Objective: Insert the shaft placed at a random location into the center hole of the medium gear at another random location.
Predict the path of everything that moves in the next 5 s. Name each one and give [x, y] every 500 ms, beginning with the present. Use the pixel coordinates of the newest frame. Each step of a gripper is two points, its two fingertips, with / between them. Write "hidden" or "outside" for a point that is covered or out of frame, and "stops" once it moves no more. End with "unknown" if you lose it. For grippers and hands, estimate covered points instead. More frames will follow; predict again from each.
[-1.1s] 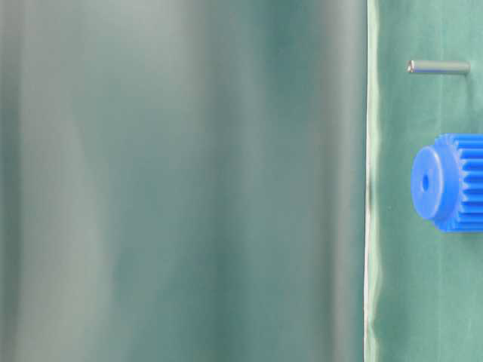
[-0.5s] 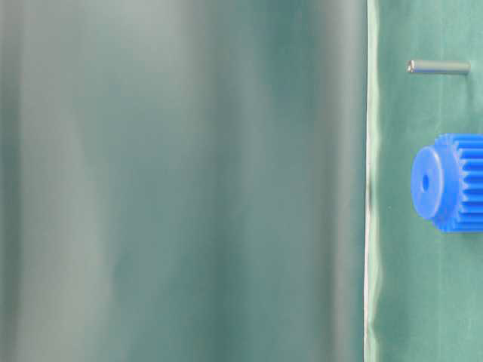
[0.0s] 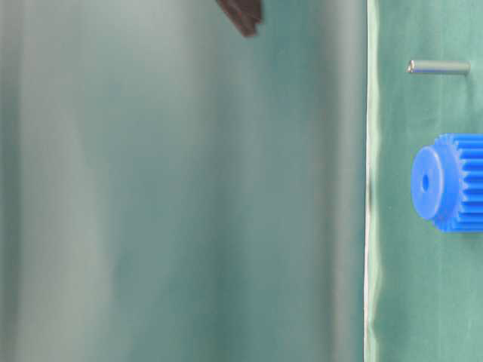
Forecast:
metal shaft: [439, 67] [439, 67] [439, 67] [439, 67] [430, 66] [395, 65] [357, 69] [358, 99] [364, 154] [366, 176] [370, 185]
black robot gripper: [251, 35]/[259, 22] [378, 68]/[359, 67] [431, 81]/[406, 75] [426, 81]/[409, 76] [411, 79]/[404, 76] [374, 78]/[368, 75] [339, 81]/[336, 78] [339, 111]/[336, 107] [344, 167]/[341, 162] [345, 191]/[342, 185] [349, 200]/[346, 194]

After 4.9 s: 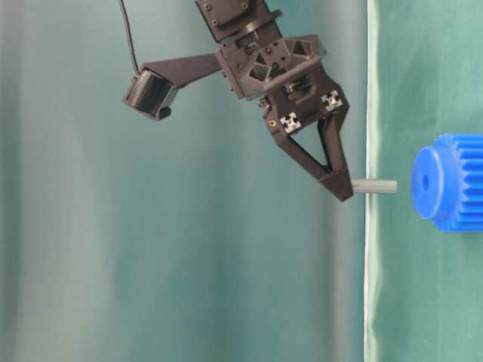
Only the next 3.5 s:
metal shaft: [365, 186] [389, 184] [418, 184] [436, 184] [440, 183] stops
black robot gripper: [344, 200]/[342, 194] [368, 199]/[365, 193] [398, 199]/[393, 193] [415, 199]/[410, 193] [418, 199]/[413, 193] [428, 208]/[406, 189] [332, 208]/[318, 184] [325, 189]/[309, 166]

